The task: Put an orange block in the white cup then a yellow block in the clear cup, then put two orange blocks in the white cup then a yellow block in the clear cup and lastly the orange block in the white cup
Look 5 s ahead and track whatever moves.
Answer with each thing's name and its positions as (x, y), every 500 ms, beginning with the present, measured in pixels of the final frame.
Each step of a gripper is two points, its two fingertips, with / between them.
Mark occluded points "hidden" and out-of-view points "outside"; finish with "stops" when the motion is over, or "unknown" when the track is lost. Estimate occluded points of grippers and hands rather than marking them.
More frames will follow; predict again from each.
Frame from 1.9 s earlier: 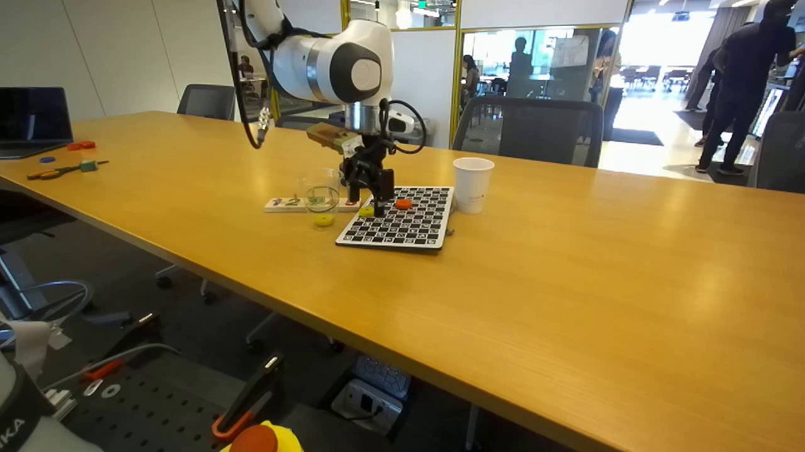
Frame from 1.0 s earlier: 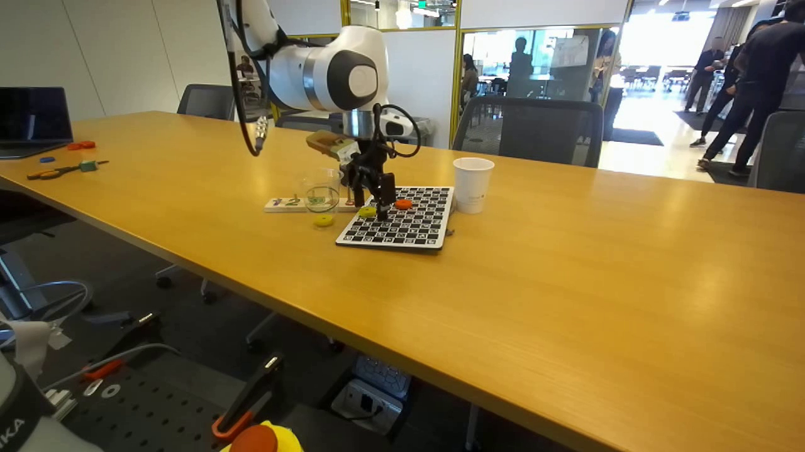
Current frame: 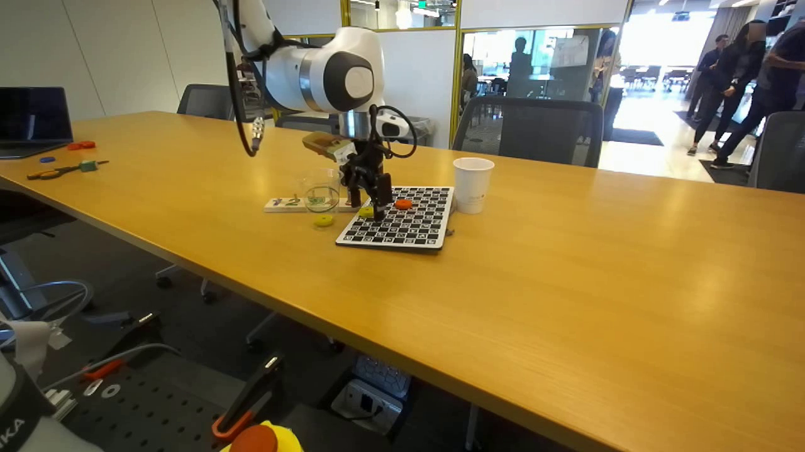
yellow block: (367, 212) (367, 213) (366, 207) (354, 193) (335, 176) (316, 158) (312, 172) (325, 216) stops
gripper: (379, 220)/(357, 208) (375, 219)/(361, 211) (373, 217)/(363, 211) (367, 186)/(356, 182) (341, 157)/(330, 154) (324, 160)/(313, 157) (317, 171)/(306, 166) (330, 169)/(311, 162) (369, 152)/(344, 143) (395, 180)/(371, 170) (405, 206)/(383, 196)

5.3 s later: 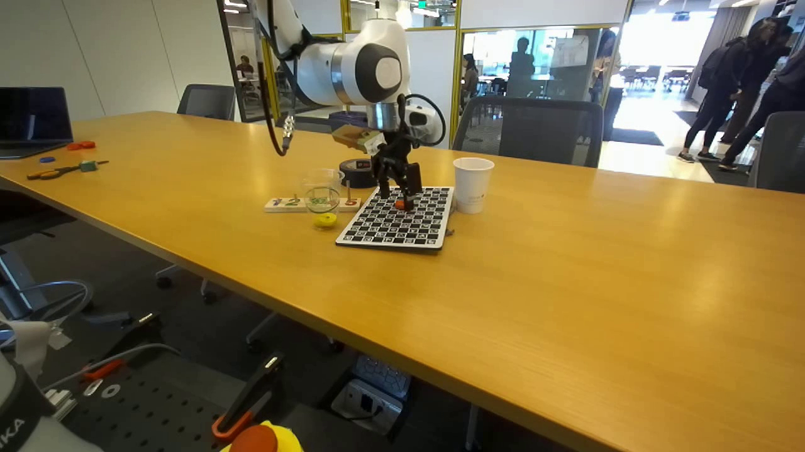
orange block: (404, 203) (404, 203) (404, 203) (404, 203) (412, 195) (429, 173) (447, 151) (461, 153) (468, 158) hidden hidden
gripper: (409, 210)/(386, 199) (412, 209)/(390, 198) (414, 211)/(392, 200) (412, 209)/(400, 203) (418, 203)/(408, 198) (440, 162)/(429, 158) (455, 149)/(442, 145) (473, 159)/(460, 155) (481, 162)/(462, 157) (479, 142)/(447, 135) (441, 117)/(399, 111)

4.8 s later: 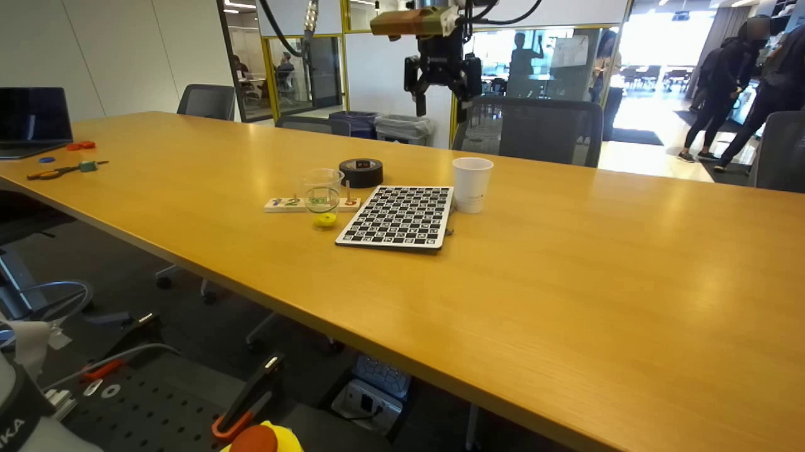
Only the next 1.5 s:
gripper: (461, 123)/(423, 117) (404, 113)/(356, 108) (336, 109)/(280, 106) (306, 107)/(246, 102)

